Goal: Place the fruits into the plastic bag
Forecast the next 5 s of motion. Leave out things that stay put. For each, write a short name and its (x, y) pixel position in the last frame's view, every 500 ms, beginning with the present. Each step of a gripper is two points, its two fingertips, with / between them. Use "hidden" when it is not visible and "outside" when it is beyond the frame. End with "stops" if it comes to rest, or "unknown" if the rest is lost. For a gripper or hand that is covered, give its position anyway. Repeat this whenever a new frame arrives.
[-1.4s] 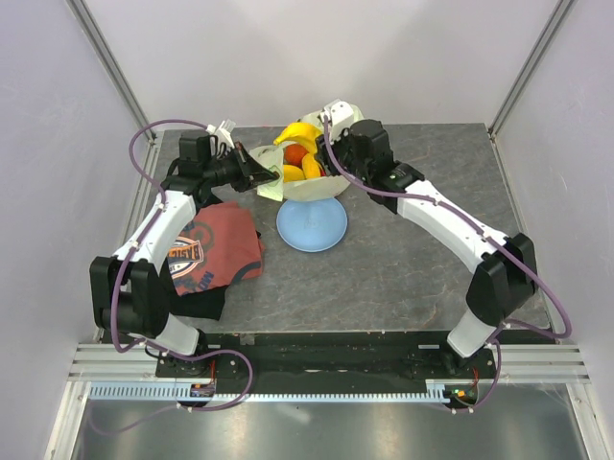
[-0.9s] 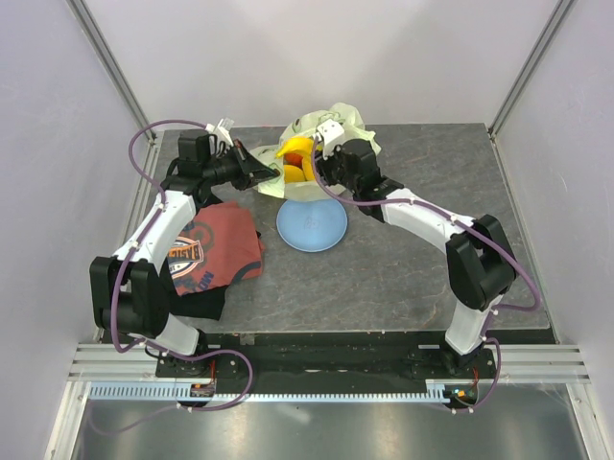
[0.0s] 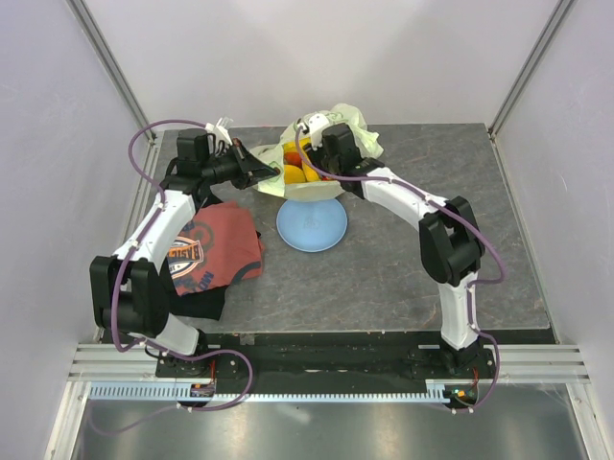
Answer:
yellow banana bunch: (302, 149) (302, 159) (301, 167) (303, 170) (304, 170) (305, 173) stops
pale green plastic bag: (316, 155) (316, 155) (314, 156) (309, 160) (309, 160) (317, 151) (326, 149) (329, 159) stops
robot's left gripper: (276, 172)/(276, 172) (277, 169)/(277, 169) (277, 168)/(277, 168) (265, 158)/(265, 158) (264, 155)/(264, 155) (262, 133)/(262, 133) (262, 115)/(262, 115) (259, 118)/(267, 103) (226, 113)/(244, 99) (206, 156)/(228, 142) (191, 172)/(217, 160)
robot's right gripper: (316, 164)/(326, 157) (312, 172)/(322, 166) (306, 174)/(323, 164) (313, 145)/(337, 131) (350, 156)/(377, 145) (370, 119)/(370, 119) (368, 100)/(368, 100) (358, 115)/(385, 107) (362, 128)/(396, 116) (432, 134)/(465, 141) (448, 181)/(480, 194)

